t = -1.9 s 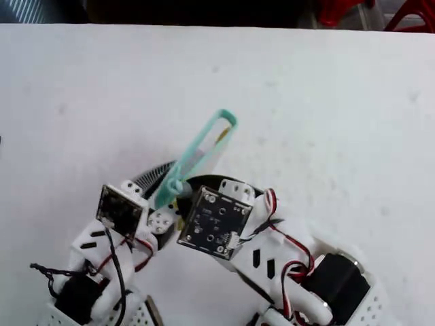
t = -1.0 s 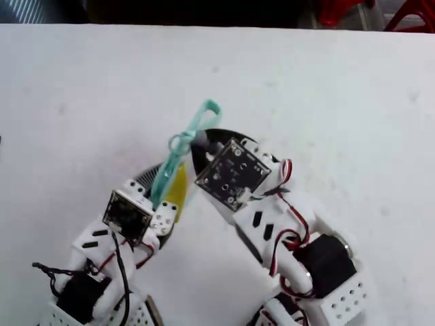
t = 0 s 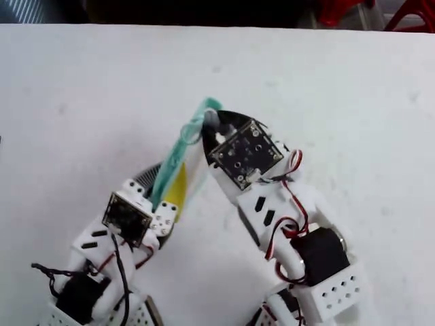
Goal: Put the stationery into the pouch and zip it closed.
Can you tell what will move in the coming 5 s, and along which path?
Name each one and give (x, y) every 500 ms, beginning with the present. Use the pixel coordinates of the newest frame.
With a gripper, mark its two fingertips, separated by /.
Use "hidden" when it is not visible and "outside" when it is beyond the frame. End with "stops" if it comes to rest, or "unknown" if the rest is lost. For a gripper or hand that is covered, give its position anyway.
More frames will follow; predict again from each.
translucent pouch with teal zipper: (186, 161) (184, 160) (188, 159) (185, 157) (184, 156) (184, 156) (185, 156) (185, 158) (185, 160) (180, 157) (161, 137)
left gripper: (175, 160)/(184, 162) (171, 160)/(181, 162) (177, 160)/(186, 163) (174, 160)/(184, 163) (172, 160)/(182, 163) (172, 159)/(182, 162) (173, 160)/(183, 163) (173, 162)/(183, 166) (173, 164)/(183, 168) (169, 161)/(178, 164) (151, 143)/(161, 145)
right gripper: (204, 120)/(214, 111) (196, 112)/(205, 103) (216, 103)/(224, 96) (212, 90)/(220, 83) (213, 73)/(221, 67) (223, 58)/(230, 53) (241, 59)/(257, 53) (274, 64)/(312, 56) (303, 79)/(360, 67) (256, 125)/(313, 108) (252, 153)/(303, 138)

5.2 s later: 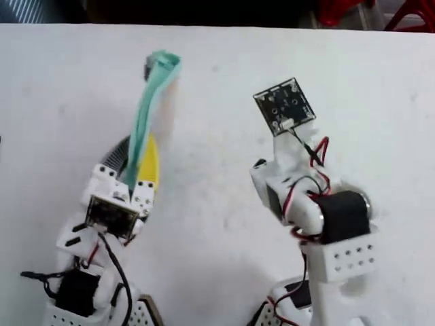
translucent pouch with teal zipper: (149, 125) (156, 117) (175, 141) (195, 165) (215, 188) (212, 174) (210, 167) (212, 185) (212, 185) (213, 185) (218, 185)
left gripper: (141, 132)/(150, 133) (149, 111)/(158, 113) (188, 144)/(196, 147) (227, 176)/(235, 182) (266, 209)/(273, 216) (258, 189)/(265, 195) (252, 177)/(261, 186) (235, 186)/(250, 205) (146, 164)/(157, 168) (113, 172)/(119, 172) (133, 163)/(139, 164)
right gripper: (262, 160)/(309, 147) (267, 159)/(300, 149) (280, 158)/(306, 151) (293, 156)/(311, 153) (305, 155)/(317, 155) stops

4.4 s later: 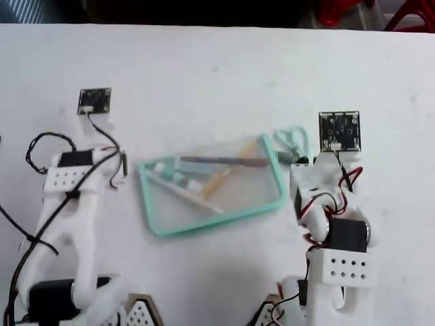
translucent pouch with teal zipper: (212, 185) (217, 185) (222, 185) (225, 185) (225, 185) (223, 184) (221, 182) stops
left gripper: (109, 173)/(116, 174) (129, 165)/(135, 166) (148, 157)/(154, 158) (144, 151)/(150, 153) (146, 156)/(151, 158) (159, 160)/(164, 162) (151, 156)/(157, 157) (149, 153)/(154, 155) (120, 143)/(125, 143) (80, 114)/(85, 114) (35, 177)/(40, 178)
right gripper: (304, 156)/(315, 156) (304, 156)/(315, 156) (304, 156)/(315, 156) (312, 163)/(323, 163) (303, 165)/(312, 165) (290, 166)/(299, 166) (284, 166)/(293, 165) (282, 166)/(291, 165) (285, 161)/(294, 160) (300, 144)/(308, 143) (306, 173)/(314, 170)

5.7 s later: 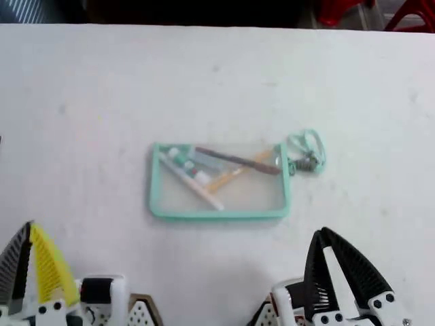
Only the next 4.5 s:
left gripper: (29, 221)/(33, 222) (68, 171)/(72, 172) (97, 174)/(101, 175) (123, 190)/(127, 191) (128, 199)/(132, 200) (127, 207)/(132, 208) (127, 215)/(132, 216) stops
right gripper: (317, 231)/(324, 228) (287, 190)/(293, 188) (274, 185)/(281, 183) (267, 189)/(273, 187) (266, 199)/(272, 198) (267, 212)/(274, 210) (268, 224)/(275, 223) stops

